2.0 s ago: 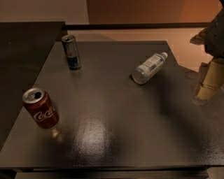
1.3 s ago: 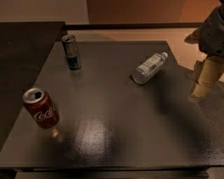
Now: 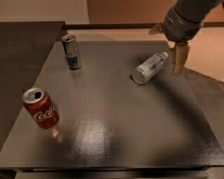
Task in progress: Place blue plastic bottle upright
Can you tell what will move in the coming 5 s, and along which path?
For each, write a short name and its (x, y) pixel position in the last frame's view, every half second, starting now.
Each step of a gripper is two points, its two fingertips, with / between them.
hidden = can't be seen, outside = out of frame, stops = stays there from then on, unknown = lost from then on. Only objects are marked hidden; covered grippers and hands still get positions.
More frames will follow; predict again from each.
clear plastic bottle with blue label: (149, 69) (149, 69) (149, 69) (149, 69) (149, 69) (149, 69) (150, 67) (148, 61) (146, 55) (143, 51) (142, 49)
robot gripper with tan fingers: (149, 33)/(176, 74) (144, 37)/(173, 72) (142, 41)/(173, 73) (141, 46)/(172, 76) (139, 55)/(168, 80) (142, 61)/(159, 76) (143, 60)/(157, 73) (141, 52)/(156, 66) (139, 44)/(155, 59) (135, 40)/(151, 55) (134, 38)/(150, 53)

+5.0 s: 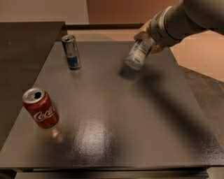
clear plastic bottle with blue label: (142, 49) (141, 44) (142, 36) (143, 33) (144, 34) (145, 37) (145, 41) (145, 44) (147, 47) (148, 48) (147, 49)
robot gripper with tan fingers: (134, 38)/(150, 53) (133, 35)/(148, 49) (133, 33)/(148, 41) (134, 30)/(148, 33) (134, 33)/(150, 33) (135, 40)/(153, 36) (135, 48)/(155, 38) (136, 51)/(155, 41) (137, 51)/(156, 43) (138, 51)/(157, 45) (137, 52)/(156, 47)

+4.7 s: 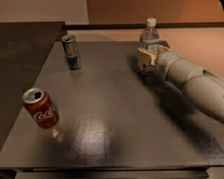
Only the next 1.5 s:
robot gripper with tan fingers: (138, 51)/(157, 46) (137, 52)/(156, 47) (136, 53)/(155, 48) (135, 53)/(154, 49)

